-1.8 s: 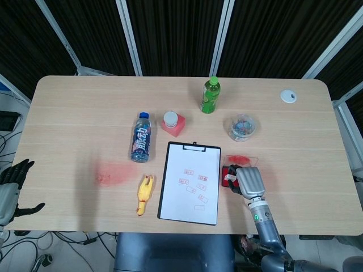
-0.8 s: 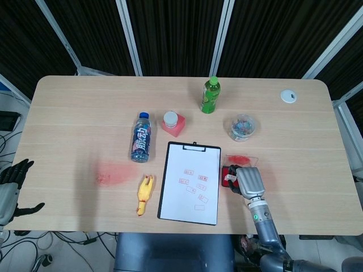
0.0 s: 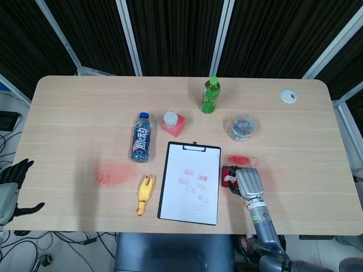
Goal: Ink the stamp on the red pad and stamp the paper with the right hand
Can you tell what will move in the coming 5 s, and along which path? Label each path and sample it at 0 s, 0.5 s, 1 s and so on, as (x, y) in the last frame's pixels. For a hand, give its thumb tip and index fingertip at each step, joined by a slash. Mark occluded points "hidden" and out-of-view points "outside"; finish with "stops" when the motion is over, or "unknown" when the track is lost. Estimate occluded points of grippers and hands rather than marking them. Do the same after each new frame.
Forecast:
small white and red stamp: (230, 179) (230, 179) (231, 176) (232, 176) (234, 177) (224, 167) (199, 175) (191, 193) (190, 193) (185, 195) (185, 196)
right robot hand: (229, 182)/(230, 174) (229, 181)/(230, 174) (230, 179)/(232, 171) (232, 179)/(233, 171) (233, 180)/(234, 172) (224, 169)/(225, 162) (199, 178)/(198, 169) (191, 195)/(189, 187) (190, 195)/(188, 188) (185, 197)/(184, 190) (185, 198)/(183, 191)

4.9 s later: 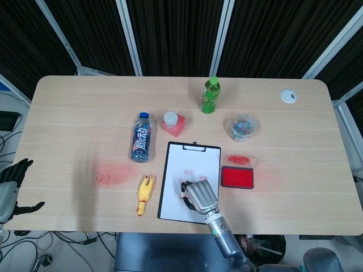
small white and red stamp: (185, 196) (185, 196) (185, 196) (185, 196) (185, 196) (185, 197) (184, 196) (184, 196) (184, 196) (186, 194) (192, 182)
right robot hand: (185, 198)/(183, 191) (185, 199)/(184, 191) (185, 199)/(184, 192) (185, 199)/(184, 192) (185, 199)/(184, 192) (184, 199)/(183, 192) (184, 199)/(183, 192) (184, 199)/(183, 192) (184, 199)/(183, 191) (185, 197)/(184, 189) (191, 185)/(190, 178)

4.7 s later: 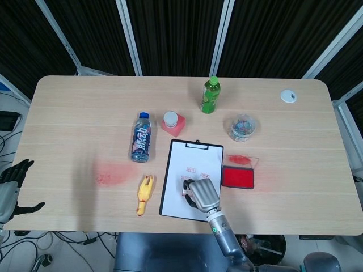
small white and red stamp: (187, 193) (195, 175) (227, 175) (255, 177) (268, 183) (270, 186) (269, 187) stops
right robot hand: (187, 196)/(185, 188) (194, 178)/(193, 171) (226, 179)/(227, 171) (254, 180)/(256, 173) (267, 186)/(270, 178) (269, 188)/(272, 180) (268, 189)/(271, 182) (268, 191)/(271, 183) stops

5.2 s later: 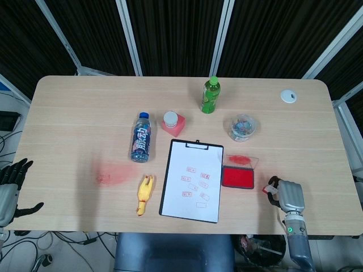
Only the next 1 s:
right robot hand: (269, 193)/(269, 183) (268, 199)/(272, 170) (279, 202)/(283, 163)

